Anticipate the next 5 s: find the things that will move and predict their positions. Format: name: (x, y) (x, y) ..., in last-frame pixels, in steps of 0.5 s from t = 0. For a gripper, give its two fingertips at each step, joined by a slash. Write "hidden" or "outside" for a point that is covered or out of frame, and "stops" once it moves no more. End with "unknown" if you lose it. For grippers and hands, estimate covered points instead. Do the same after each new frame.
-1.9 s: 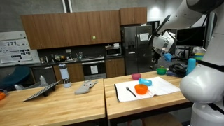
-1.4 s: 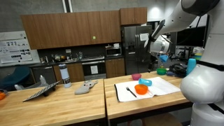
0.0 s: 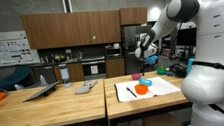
gripper: (148, 72)/(144, 76) (146, 74)/(142, 77) (145, 76)/(140, 78) (148, 76)/(143, 79) (149, 74)/(143, 78) (146, 75)/(140, 79) (143, 75)/(137, 79) (143, 76)/(138, 80) (145, 77)/(139, 81) (146, 77)/(141, 82) (145, 79)/(143, 81)

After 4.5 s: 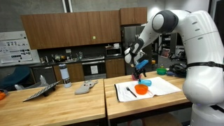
light blue plastic cup: (145, 83) (144, 82) (144, 81) (143, 79) (143, 77) (143, 77) (142, 79) (143, 79) (146, 78) (148, 78) (149, 78)
gripper: (146, 77)/(141, 82) (145, 79)/(143, 81) (144, 79)/(143, 79) (143, 76)/(142, 76) (143, 72)/(142, 72) (145, 74)/(145, 74) (144, 76)/(143, 76) (144, 77)/(144, 77) (150, 76)/(149, 76) (151, 77)/(151, 77) (151, 77)/(151, 77)

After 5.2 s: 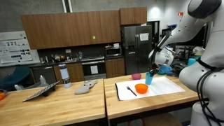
light blue plastic cup: (149, 78) (149, 79) (149, 80) (151, 81) (153, 81) stops
gripper: (151, 77)/(151, 77) (150, 78)/(150, 78) (151, 78)/(151, 78) (153, 79)/(153, 79) (154, 78)/(153, 79) (154, 78)/(153, 79) (154, 76)/(151, 78) (153, 71)/(149, 73) (145, 69)/(142, 72) (140, 69)/(137, 72) (140, 69)/(137, 72)

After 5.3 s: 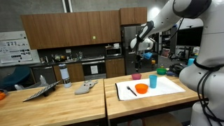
gripper: (140, 69)/(137, 72) (140, 68)/(137, 71) (137, 66)/(132, 69) (137, 66)/(132, 69) (137, 66)/(132, 69) (137, 64)/(133, 67) (138, 62)/(133, 65) (144, 63)/(139, 66) (148, 66)/(142, 68) stops

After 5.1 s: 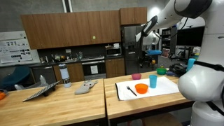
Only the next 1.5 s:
gripper: (148, 67)/(142, 69) (148, 67)/(141, 69) (151, 70)/(143, 70) (152, 71)/(144, 71)

